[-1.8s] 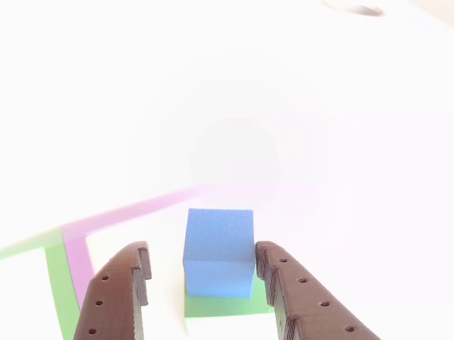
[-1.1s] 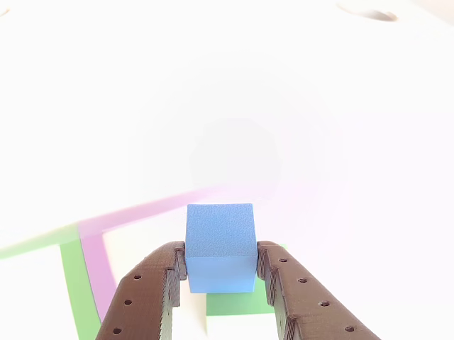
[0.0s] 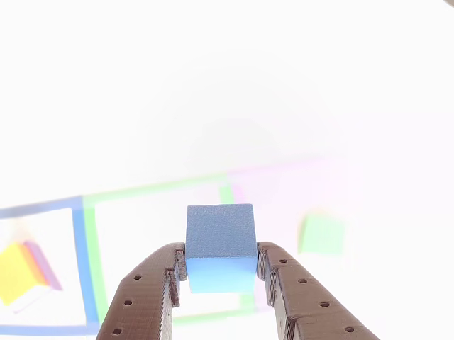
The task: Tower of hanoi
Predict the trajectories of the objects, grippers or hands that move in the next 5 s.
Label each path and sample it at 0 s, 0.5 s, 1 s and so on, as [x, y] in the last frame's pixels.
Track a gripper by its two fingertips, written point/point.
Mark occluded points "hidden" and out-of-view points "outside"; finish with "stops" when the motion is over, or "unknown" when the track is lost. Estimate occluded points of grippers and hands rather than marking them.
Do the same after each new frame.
small blue cube: [221, 249] [221, 249] [221, 249] [221, 249] [221, 248] [221, 251] [220, 260] [209, 287] [148, 257] [110, 213] [98, 174]
green block: [321, 237] [353, 195] [377, 217] [415, 239] [444, 245] [453, 232] [453, 228] [453, 249] [360, 210] [271, 158] [209, 114]
robot gripper: [183, 245]/[260, 244] [183, 245]/[260, 244] [183, 244]/[260, 244] [183, 244]/[260, 244] [183, 244]/[260, 243] [176, 244]/[259, 243] [162, 244]/[259, 243] [118, 246]/[259, 244] [179, 247]/[259, 244] [220, 248]/[259, 245] [222, 249]/[260, 245]

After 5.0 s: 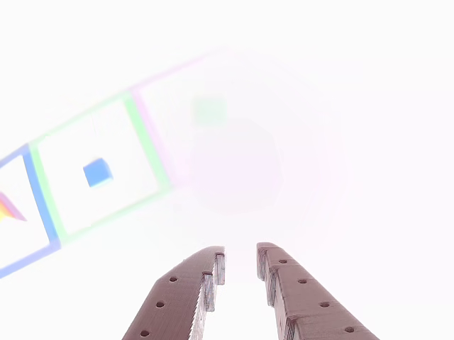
small blue cube: [98, 174] [36, 234] [9, 290] hidden hidden hidden hidden hidden hidden hidden hidden
green block: [209, 114] [174, 141] [171, 189] [170, 219] [165, 236] [160, 253] [174, 261] [185, 253] [190, 247] [199, 245] [206, 243]
robot gripper: [222, 249]/[260, 245] [124, 247]/[260, 244] [72, 251]/[260, 244] [54, 253]/[259, 244] [55, 253]/[259, 244] [56, 253]/[259, 244] [73, 250]/[259, 244] [104, 246]/[259, 244] [125, 245]/[259, 244] [140, 245]/[260, 244] [152, 244]/[260, 244]

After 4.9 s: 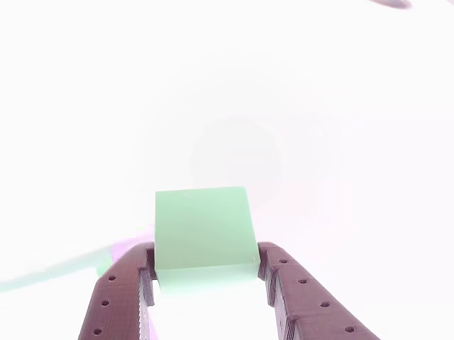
small blue cube: hidden hidden [269, 212] [319, 225] [380, 301] hidden hidden hidden [447, 339] hidden hidden
green block: [206, 243] [206, 243] [206, 243] [206, 243] [206, 242] [206, 242] [206, 242] [206, 242] [206, 242] [188, 268] [169, 293]
robot gripper: [152, 244]/[260, 244] [152, 245]/[260, 244] [152, 245]/[260, 244] [152, 244]/[260, 244] [152, 244]/[260, 244] [152, 244]/[260, 244] [152, 244]/[260, 243] [152, 244]/[260, 243] [152, 244]/[260, 243] [140, 244]/[260, 243] [128, 245]/[259, 244]

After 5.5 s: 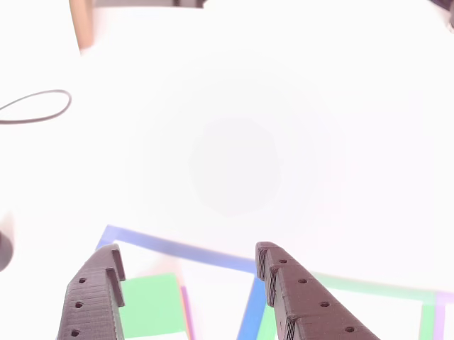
small blue cube: hidden [243, 208] [222, 216] [189, 230] [159, 242] [148, 246] [159, 246] [175, 273] [194, 271] [210, 270] [215, 268]
green block: [150, 318] [115, 223] hidden hidden hidden hidden hidden hidden hidden hidden hidden
robot gripper: [116, 246]/[259, 244] [193, 248]/[259, 244] [189, 249]/[259, 244] [129, 249]/[259, 243] [79, 250]/[259, 243] [73, 251]/[259, 243] [73, 251]/[259, 243] [82, 249]/[259, 243] [106, 247]/[259, 243] [137, 244]/[259, 243] [176, 244]/[259, 243]

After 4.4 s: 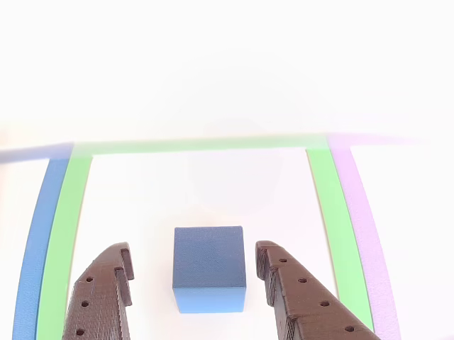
small blue cube: [209, 270] [213, 268] [222, 268] stops
green block: hidden hidden hidden [36, 291] [134, 231] [197, 216] [225, 232] [210, 283] [212, 310] [214, 309] [224, 301]
robot gripper: [126, 244]/[259, 243] [173, 244]/[259, 243] [183, 244]/[259, 244] stops

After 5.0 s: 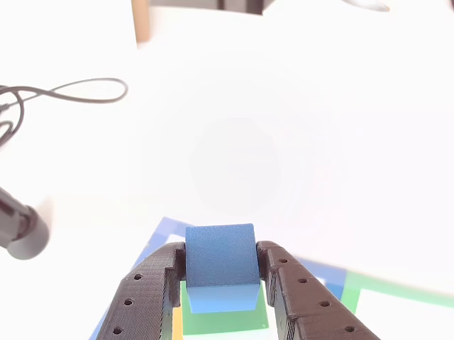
small blue cube: [222, 268] [221, 267] [221, 274] hidden [245, 321] hidden hidden hidden [213, 324] [140, 297] [41, 313]
green block: [224, 301] [224, 294] [223, 297] hidden [250, 328] [215, 318] hidden hidden [234, 319] [172, 293] [72, 302]
robot gripper: [183, 244]/[259, 244] [179, 244]/[259, 244] [139, 246]/[259, 244] [121, 246]/[259, 244] [185, 247]/[259, 244] [224, 248]/[259, 245] stops

